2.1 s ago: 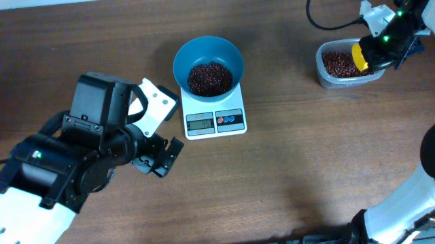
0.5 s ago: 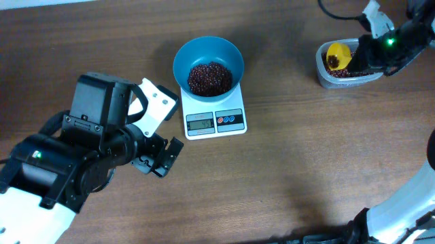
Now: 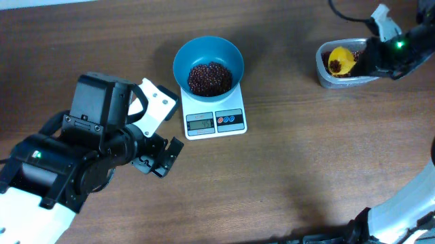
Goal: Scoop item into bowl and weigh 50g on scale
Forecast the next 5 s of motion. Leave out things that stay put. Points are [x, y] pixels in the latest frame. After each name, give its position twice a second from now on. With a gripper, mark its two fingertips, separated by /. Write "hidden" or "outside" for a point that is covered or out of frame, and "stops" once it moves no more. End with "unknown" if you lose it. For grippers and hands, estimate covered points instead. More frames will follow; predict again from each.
yellow measuring scoop: [348, 62] [323, 36] [267, 37] [231, 39] [224, 42] [222, 43] [228, 41] [228, 41] [269, 49] [309, 57] [349, 66]
robot's right gripper: [353, 73]/[353, 73] [328, 48]/[328, 48] [246, 34]/[246, 34] [245, 57]/[245, 57] [243, 53]/[243, 53] [240, 53]/[240, 53] [246, 51]/[246, 51] [247, 51]/[247, 50] [249, 50]/[249, 50] [358, 31]/[358, 31] [355, 80]/[355, 80]

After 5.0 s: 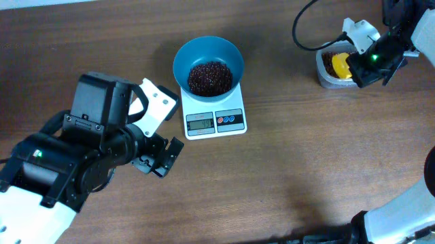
yellow measuring scoop: [349, 66] [341, 58] [341, 59] [321, 41] [296, 16] [262, 21] [226, 33] hidden [346, 62] [339, 63] [353, 64]
robot's right gripper: [355, 80]/[355, 80] [342, 68]/[342, 68] [342, 74]/[342, 74] [347, 69]/[347, 69] [336, 32]/[336, 32] [241, 47]/[241, 47] [238, 48]/[238, 48] outside [356, 74]/[356, 74] [340, 76]/[340, 76] [337, 77]/[338, 77]

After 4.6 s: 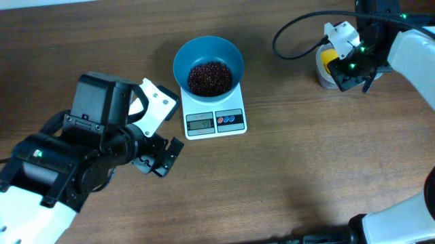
yellow measuring scoop: [338, 63] [357, 64] [367, 64] [345, 64] [354, 59] [355, 52] [270, 32] [231, 29] [327, 31] [393, 56] [393, 93]
robot's right gripper: [342, 77]/[342, 77] [344, 76]/[344, 76] [371, 79]/[371, 79] [351, 78]/[351, 78] [353, 74]/[353, 74] [361, 72]/[361, 72] [276, 35]/[276, 35] [246, 44]/[246, 44] [333, 44]/[334, 44] [408, 60]/[408, 60] [365, 130]/[365, 130]

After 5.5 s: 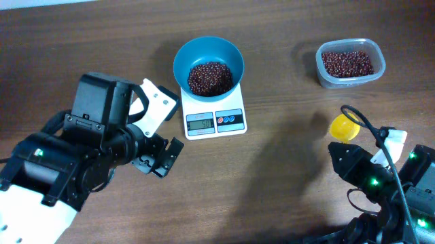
yellow measuring scoop: [347, 138] [347, 138] [344, 147] stops
robot's left gripper: [141, 121]/[180, 146] [141, 121]/[180, 146] [141, 121]/[180, 146] [141, 120]/[180, 146] [141, 120]/[180, 146] [141, 121]/[180, 146] [141, 121]/[180, 146] [141, 121]/[180, 146] [141, 121]/[180, 146] [141, 121]/[180, 146] [82, 172]/[137, 180]
robot's right gripper: [330, 145]/[340, 151] [331, 121]/[340, 145] [329, 134]/[335, 167] [379, 54]/[396, 83] [322, 104]/[356, 109] [307, 116]/[350, 99] [305, 119]/[348, 105] [312, 116]/[356, 106] stops

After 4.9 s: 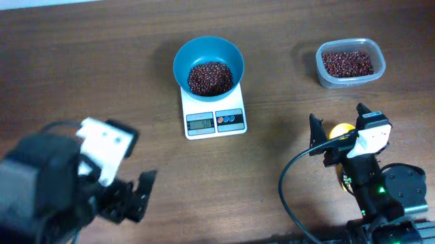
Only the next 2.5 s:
robot's left gripper: [112, 149]/[160, 169] [62, 145]/[120, 142] [105, 146]/[150, 144] [96, 134]/[144, 134] [73, 141]/[121, 137] [77, 140]/[125, 138]

